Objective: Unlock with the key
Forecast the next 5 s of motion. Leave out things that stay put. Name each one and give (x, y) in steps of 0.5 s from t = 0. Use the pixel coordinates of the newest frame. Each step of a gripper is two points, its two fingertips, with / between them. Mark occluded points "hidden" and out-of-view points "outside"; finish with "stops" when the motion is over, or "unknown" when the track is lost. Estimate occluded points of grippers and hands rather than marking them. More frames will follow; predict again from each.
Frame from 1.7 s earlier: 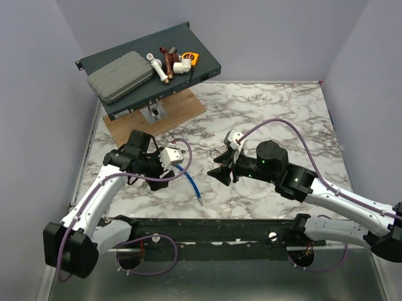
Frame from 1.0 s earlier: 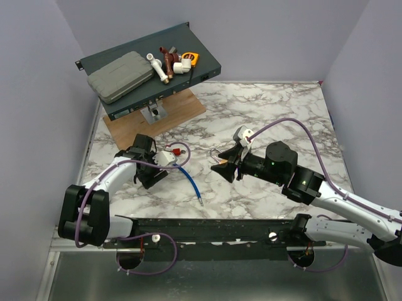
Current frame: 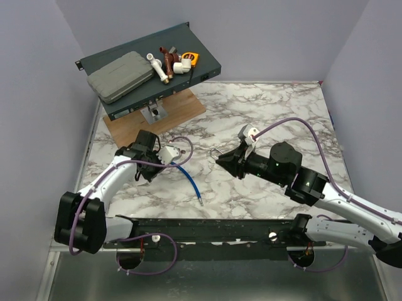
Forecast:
small keys on a ring: hidden hidden (199, 151) hidden hidden hidden (233, 208) (227, 206) (220, 192) (209, 178) (204, 177)
robot's left gripper: (155, 176)/(156, 176) (185, 136)/(185, 136) (202, 144)/(202, 144) (204, 149)/(204, 149) (193, 159)/(194, 166) (188, 144)/(191, 153) (186, 140)/(189, 148) (185, 138)/(188, 147) (183, 149)/(185, 161) (196, 159)/(196, 179) (201, 170)/(198, 183)
robot's right gripper: (216, 159)/(218, 156) (219, 155)/(222, 151) (218, 156)/(222, 145) (208, 159)/(212, 144) (209, 175)/(221, 163) (224, 201)/(239, 194) (227, 208)/(235, 205) (227, 203)/(227, 203) (221, 188)/(221, 188) (210, 176)/(210, 176) (207, 174)/(207, 174)

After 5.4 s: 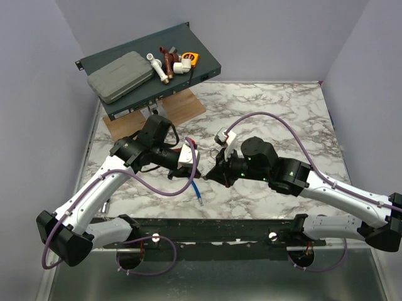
brass padlock with long shackle: (222, 159) (222, 159) (222, 159) (222, 159) (222, 159) (222, 159) (222, 159) (222, 159) (222, 159) (220, 160) (213, 162)
small keys on a ring: (205, 178) hidden hidden (202, 187) hidden (225, 175) (248, 166) (259, 155) (258, 152) (258, 150) (254, 150)
robot's left gripper: (201, 176)/(201, 177) (199, 179)/(199, 179) (198, 179)/(197, 179) (198, 178)/(198, 179) (201, 170)/(198, 182) (207, 144)/(201, 168) (221, 143)/(211, 162) (231, 148)/(218, 164) (230, 158)/(219, 171) (228, 162)/(223, 169) (220, 167)/(216, 176)
robot's right gripper: (206, 175)/(206, 175) (204, 178)/(212, 167) (199, 180)/(203, 171) (199, 179)/(199, 178) (201, 178)/(201, 177) (226, 167)/(226, 167) (253, 157)/(253, 157) (261, 150)/(261, 150) (260, 148)/(260, 148) (260, 147)/(260, 146) (256, 147)/(256, 147)

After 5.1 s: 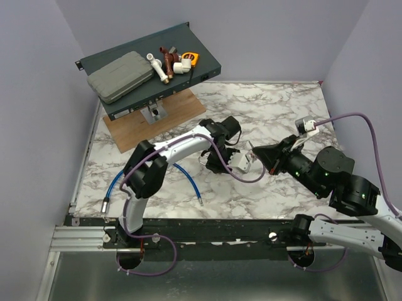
brass padlock with long shackle: (211, 162) hidden (182, 162) (184, 164) (186, 162) (187, 161) (185, 171) (181, 185) (182, 195) (189, 197) (195, 195)
small keys on a ring: (252, 150) (243, 151) (233, 157) (227, 160) (222, 164) (222, 166) (221, 170) (219, 174) (217, 180) (219, 187) (224, 191)
robot's left gripper: (221, 164)/(216, 173) (198, 162)/(194, 173) (189, 159)/(185, 172) (191, 164)/(188, 175) (192, 163)/(190, 175) (192, 158)/(192, 169) (197, 168)/(193, 183) (188, 180)/(185, 191) (192, 190)/(190, 198) (203, 190)/(201, 198) (206, 191)/(204, 199)
robot's right gripper: (254, 147)/(254, 147) (254, 143)/(254, 143) (234, 150)/(234, 150) (229, 156)/(229, 156) (223, 161)/(224, 161) (222, 163)/(222, 162) (218, 164)/(218, 164) (220, 172)/(220, 172) (219, 176)/(219, 176) (218, 184)/(218, 184) (227, 188)/(227, 188)

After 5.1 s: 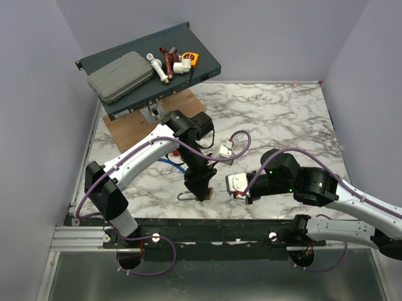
small keys on a ring: (225, 192) (223, 193) (220, 193) (217, 193) (215, 193) stops
robot's right gripper: (227, 190)/(227, 190) (225, 191)/(225, 191) (221, 191)/(221, 191) (219, 192)/(219, 191) (218, 192)/(218, 192) (217, 192)/(217, 192) (216, 191)/(216, 191) (215, 192)/(215, 192) (214, 192)/(214, 192) (216, 191)/(216, 191) (217, 192)/(217, 192)

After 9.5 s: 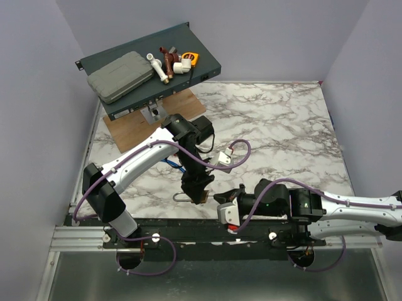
brass padlock with long shackle: (192, 198) (191, 197) (191, 197) (189, 198) (186, 197) (188, 192) (190, 191) (192, 190) (194, 188) (198, 183) (197, 182)
robot's left gripper: (202, 194)/(199, 203) (202, 194)/(198, 203) (201, 195)/(197, 204) (200, 195)/(196, 205) (196, 195)/(193, 204) (198, 188)/(196, 197) (202, 188)/(199, 197) (204, 186)/(201, 195) (204, 182)/(201, 192) (202, 172)/(199, 184) (205, 179)/(202, 188)
robot's right gripper: (213, 196)/(213, 196) (213, 196)/(213, 196) (212, 197)/(212, 197) (210, 199)/(210, 198) (206, 199)/(206, 198) (204, 194)/(204, 194) (207, 204)/(205, 191) (202, 199)/(200, 188) (200, 187)/(200, 186) (204, 184)/(204, 183) (204, 183)/(203, 182)

